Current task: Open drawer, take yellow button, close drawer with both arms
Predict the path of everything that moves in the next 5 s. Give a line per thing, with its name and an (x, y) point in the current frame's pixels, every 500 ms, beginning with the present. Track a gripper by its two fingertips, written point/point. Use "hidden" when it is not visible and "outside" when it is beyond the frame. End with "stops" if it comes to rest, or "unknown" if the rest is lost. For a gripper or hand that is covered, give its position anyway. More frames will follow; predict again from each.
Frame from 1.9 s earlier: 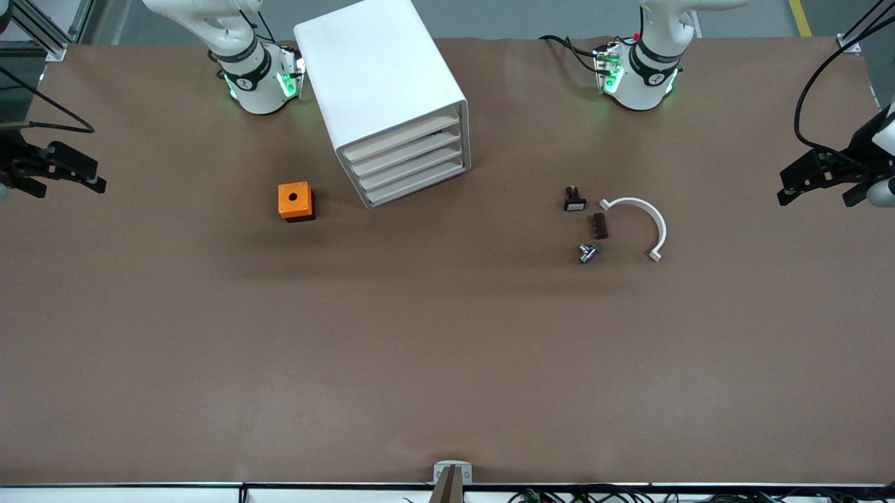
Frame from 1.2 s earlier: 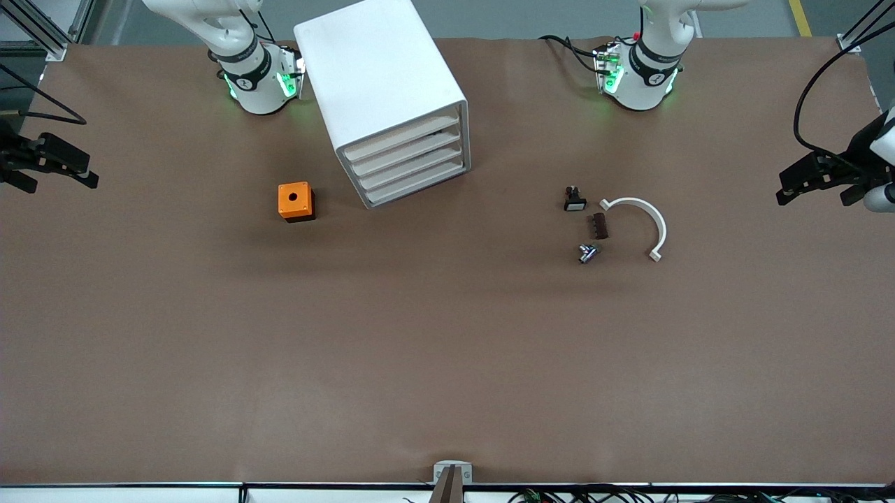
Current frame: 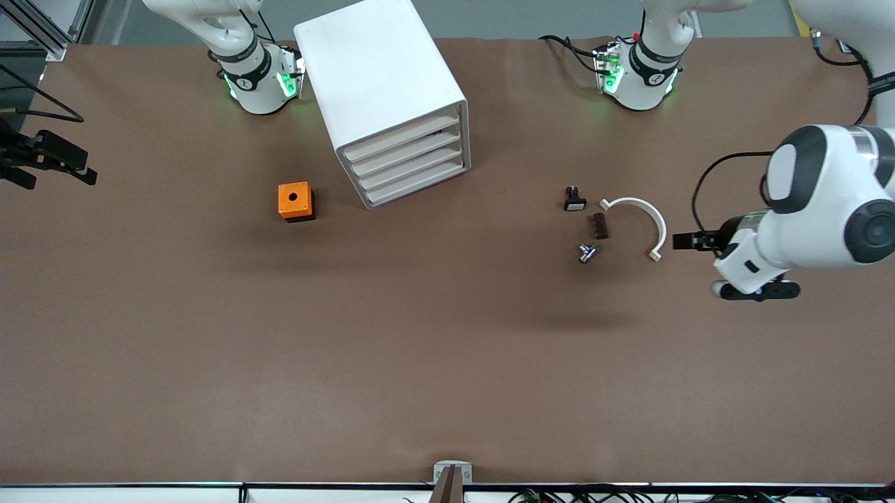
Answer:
white cabinet drawer: (380, 89) (380, 89) (380, 89) (380, 89) (380, 89) (380, 89) (380, 89) (380, 89) (380, 89) (390, 110) (403, 138)
yellow push button with black body: hidden hidden hidden hidden hidden hidden hidden hidden hidden (431, 120) (442, 145)
robot's left gripper: (674, 242)/(718, 240) (589, 213)/(629, 191) (519, 194)/(541, 154) (483, 188)/(490, 151) (458, 170)/(457, 144) (444, 148)/(442, 133) (439, 129)/(438, 116) (440, 118)/(439, 112) (439, 114)/(439, 111) (447, 127)/(447, 124) (469, 160)/(469, 157)
robot's right gripper: (37, 184)/(94, 180) (40, 184)/(96, 180) (36, 184)/(94, 180) (34, 182)/(92, 177) (31, 179)/(89, 176) (29, 179)/(86, 178) (26, 182)/(84, 181) (27, 183)/(85, 180) (30, 186)/(87, 183) (64, 228)/(114, 227) (144, 211)/(187, 230)

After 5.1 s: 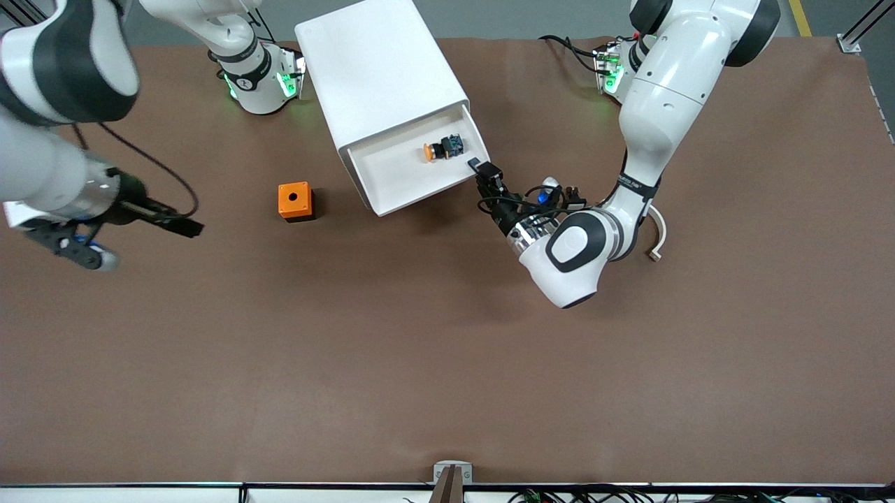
yellow push button with black body: (443, 148) (445, 154) (445, 154) (445, 154) (445, 154) (445, 154) (445, 154) (445, 158) (444, 163) (405, 193) (298, 255)
robot's left gripper: (470, 162)/(470, 159) (474, 168)/(474, 165) (480, 201)/(494, 172) (493, 230)/(518, 194) (513, 260)/(542, 227) (507, 284)/(541, 257) (501, 287)/(539, 265) (499, 287)/(536, 265) (495, 285)/(532, 264) (492, 283)/(529, 262) (470, 266)/(508, 247)
robot's right gripper: (160, 207)/(202, 228) (297, 159)/(332, 191) (383, 124)/(415, 155) (429, 138)/(455, 170) (439, 141)/(461, 173) (441, 140)/(461, 171) (439, 145)/(457, 174) (434, 150)/(447, 171) (439, 155)/(449, 169) (412, 180)/(425, 194) (292, 254)/(310, 263)

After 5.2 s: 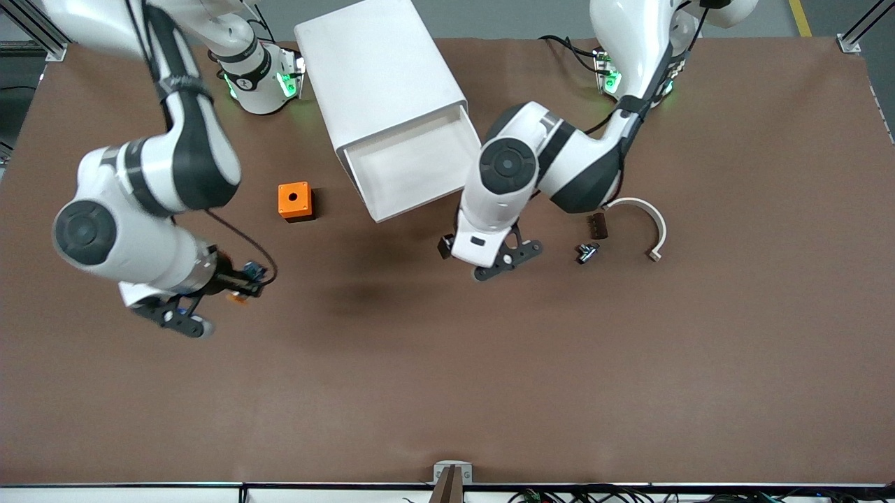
white cabinet drawer: (407, 147) (404, 142) (399, 129) (387, 104) (382, 92) stops
yellow push button with black body: (246, 282) (206, 319) (178, 345) (176, 350) (187, 352) stops
robot's left gripper: (454, 254)/(493, 236) (424, 224)/(463, 209) (403, 201)/(441, 187) (386, 180)/(423, 164) (380, 172)/(412, 152) (377, 169)/(409, 147) (384, 182)/(417, 161) (429, 223)/(468, 203) (522, 213)/(568, 193) (650, 189)/(704, 178) (724, 188)/(779, 180)
robot's right gripper: (244, 280)/(262, 287) (187, 329)/(204, 332) (172, 349)/(188, 350) (168, 353)/(184, 354) (182, 354)/(198, 355) (182, 356)/(210, 356) (169, 355)/(209, 354) (120, 319)/(167, 318) (85, 266)/(138, 264) (81, 251)/(134, 249) (75, 252)/(129, 250)

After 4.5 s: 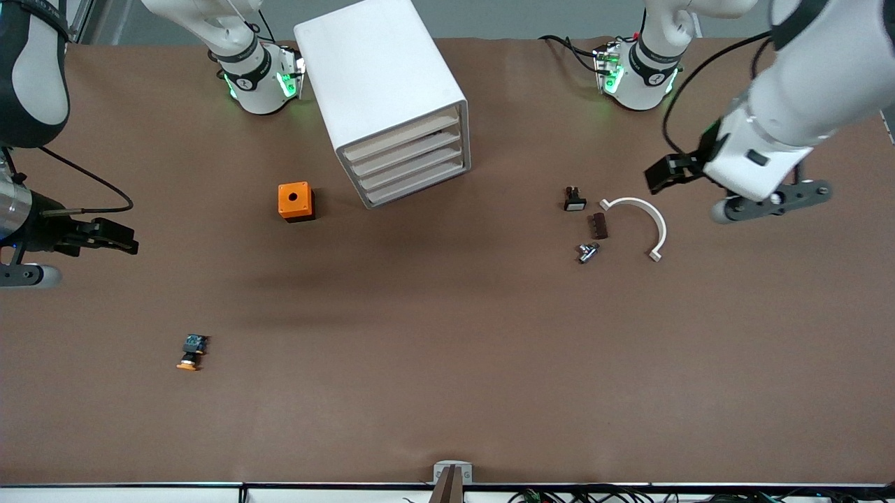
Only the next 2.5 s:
robot's left gripper: (650, 189)/(704, 178) (724, 188)/(779, 180) (765, 178)/(819, 175) (755, 191)/(807, 189) (767, 203)/(821, 201) (772, 216)/(828, 215)
robot's right gripper: (81, 251)/(134, 249) (75, 252)/(129, 250) (59, 229)/(114, 229) (36, 215)/(92, 217) (27, 195)/(85, 196) (31, 181)/(86, 183)

